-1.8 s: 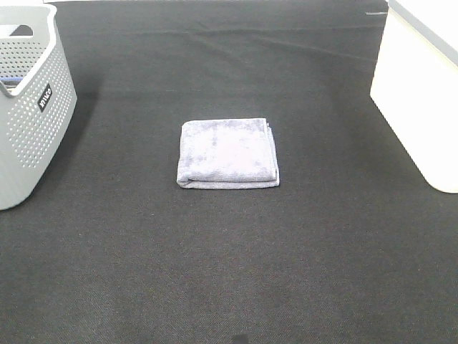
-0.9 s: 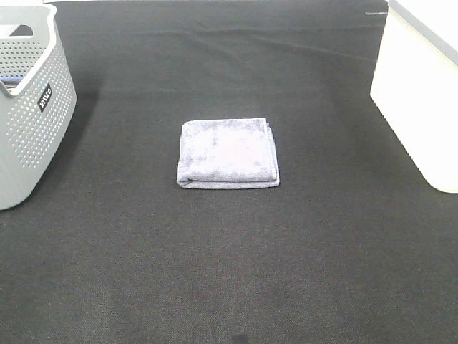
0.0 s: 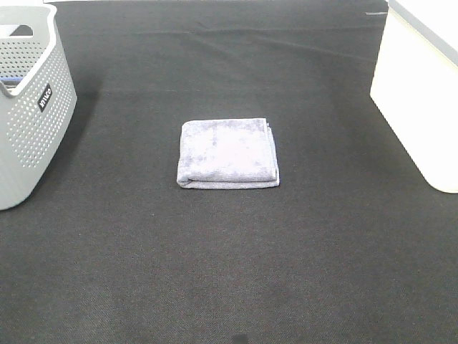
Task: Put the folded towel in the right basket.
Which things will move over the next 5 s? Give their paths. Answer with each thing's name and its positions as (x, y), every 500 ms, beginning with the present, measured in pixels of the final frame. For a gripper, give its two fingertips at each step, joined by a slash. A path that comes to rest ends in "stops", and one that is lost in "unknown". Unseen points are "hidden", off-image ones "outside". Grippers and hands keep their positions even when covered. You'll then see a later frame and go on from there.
black robot gripper: outside outside outside outside outside outside outside outside (291, 74)/(328, 77) (274, 112)/(308, 120) (256, 134)/(287, 144)

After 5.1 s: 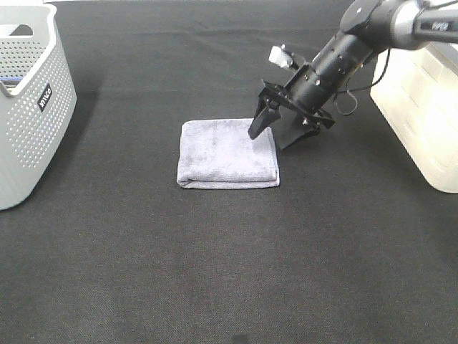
folded lavender towel: (228, 154) (228, 153) (233, 140) (271, 63) (327, 14) hidden hidden hidden hidden hidden hidden
black robot gripper: (252, 138)/(282, 148) (252, 144)/(267, 149) (253, 129)/(257, 130) (264, 42)/(268, 43) outside outside outside outside outside outside outside

